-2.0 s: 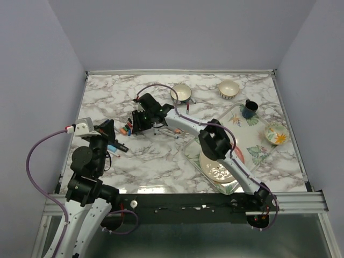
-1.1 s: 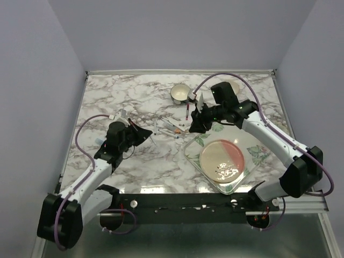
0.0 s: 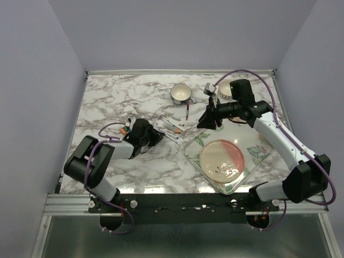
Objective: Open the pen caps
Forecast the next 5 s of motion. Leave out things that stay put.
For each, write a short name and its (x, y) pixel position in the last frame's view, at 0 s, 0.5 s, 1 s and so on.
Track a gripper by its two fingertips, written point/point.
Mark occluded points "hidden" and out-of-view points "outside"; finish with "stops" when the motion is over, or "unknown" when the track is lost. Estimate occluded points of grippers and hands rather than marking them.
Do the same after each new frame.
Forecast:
red and white pen: (187, 111) (187, 111) (187, 111) (187, 111) (187, 111) (187, 111) (188, 112) (191, 114) (194, 117) (186, 122) (184, 133)
robot's left gripper: (163, 136)/(164, 134) (160, 127)/(166, 120) (135, 112)/(152, 110) (116, 124)/(135, 124) (114, 124)/(133, 124) (114, 124)/(133, 124) (113, 124)/(132, 124) (112, 123)/(132, 124) (114, 123)/(133, 123) (138, 128)/(151, 129) (156, 136)/(164, 133)
robot's right gripper: (198, 126)/(199, 121) (200, 123)/(202, 118) (196, 125)/(202, 122) (189, 117)/(199, 114) (185, 109)/(195, 106) (183, 114)/(190, 112) (186, 115)/(191, 114) (190, 115)/(191, 115) (196, 120)/(196, 120) (190, 130)/(190, 130) (186, 139)/(186, 139)

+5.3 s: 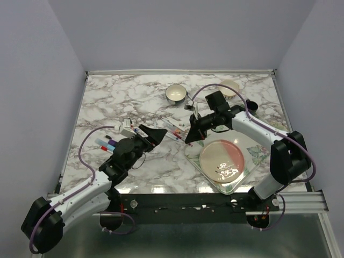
red and white pen: (183, 140) (182, 141) (181, 142) (182, 144) (184, 145) (183, 144) (183, 148) (183, 148) (183, 148) (184, 146) (184, 137)
robot's left gripper: (157, 136)/(166, 130) (160, 134)/(168, 127) (166, 131)/(169, 128) (172, 128)/(172, 128) (177, 129)/(177, 129) (176, 126)/(176, 126) (135, 113)/(135, 113) (134, 130)/(134, 130) (129, 136)/(130, 135) (125, 137)/(130, 134) (121, 123)/(131, 117)
robot's right gripper: (186, 141)/(186, 141) (185, 143)/(185, 143) (185, 143)/(185, 143) (184, 146)/(185, 142) (183, 145)/(184, 142) (182, 144)/(182, 144) (180, 149)/(180, 149) (180, 149)/(180, 149) (180, 149)/(180, 149) (180, 147)/(180, 147) (181, 138)/(181, 138)

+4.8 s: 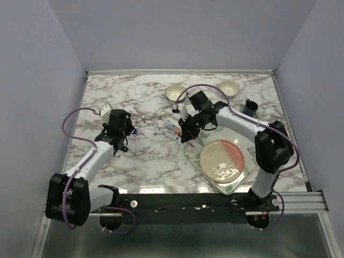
red and white pen: (187, 140) (180, 131) (178, 130) (178, 135) stops
robot's left gripper: (122, 130)/(129, 124) (120, 118)/(132, 115) (120, 124)/(133, 122) (119, 124)/(133, 122) (118, 123)/(132, 122) (119, 123)/(132, 122) (118, 123)/(132, 122) (118, 123)/(131, 121) (118, 123)/(131, 121) (125, 123)/(140, 121) (168, 102)/(181, 98)
robot's right gripper: (182, 140)/(182, 140) (178, 133)/(178, 133) (176, 132)/(177, 131) (176, 135)/(177, 133) (176, 129)/(178, 126) (192, 107)/(194, 105) (191, 100)/(196, 96) (194, 100)/(197, 96) (194, 100)/(196, 95) (196, 103)/(198, 98) (209, 100)/(215, 94)

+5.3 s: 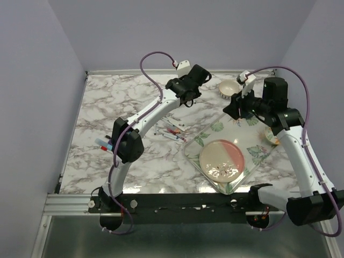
robot's left gripper: (188, 94)/(192, 93) (196, 100)/(200, 98) (191, 104)/(195, 102) (190, 104)/(194, 102) (188, 104)/(191, 103) (153, 103)/(156, 102) (120, 119)/(126, 119) stops
robot's right gripper: (224, 109)/(230, 104) (229, 110)/(236, 105) (229, 110)/(236, 105) (228, 110)/(235, 105) (223, 114)/(229, 109) (211, 104)/(211, 104) (202, 88)/(202, 88) (200, 91)/(200, 91) (200, 86)/(200, 86) (193, 92)/(193, 92) (192, 96)/(192, 96)

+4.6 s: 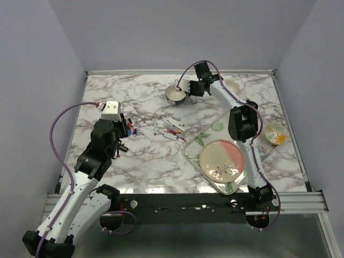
robot's right gripper: (192, 94)/(192, 94) (192, 96)/(192, 96) (193, 99)/(193, 99) (193, 101)/(193, 101) (191, 102)/(191, 102) (190, 104)/(190, 104) (192, 102)/(192, 100) (189, 95)/(194, 89) (186, 103)/(193, 99) (186, 105)/(192, 102) (187, 105)/(191, 102)

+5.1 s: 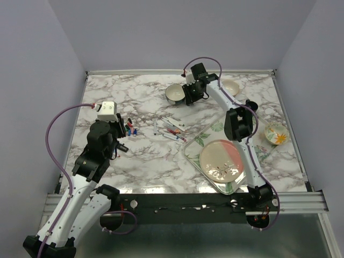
white pen with blue cap: (188, 99) (188, 99) (189, 98) (191, 100) (197, 105) (191, 113) (182, 129) (176, 134) stops
robot's left gripper: (116, 118)/(122, 118) (116, 118)/(122, 118) (116, 118)/(122, 118) (116, 118)/(122, 118) (115, 118)/(124, 118) (140, 128)/(152, 125) (164, 124)/(170, 117) (166, 130)/(171, 123) (172, 129)/(172, 128) (177, 126)/(177, 126) (158, 118)/(158, 118)
robot's right gripper: (187, 105)/(191, 102) (188, 104)/(191, 102) (191, 103)/(191, 103) (194, 105)/(194, 105) (201, 111)/(201, 111) (198, 119)/(198, 119) (189, 137)/(189, 137) (185, 139)/(185, 139) (184, 140)/(184, 140) (181, 143)/(184, 141) (180, 142)/(180, 142)

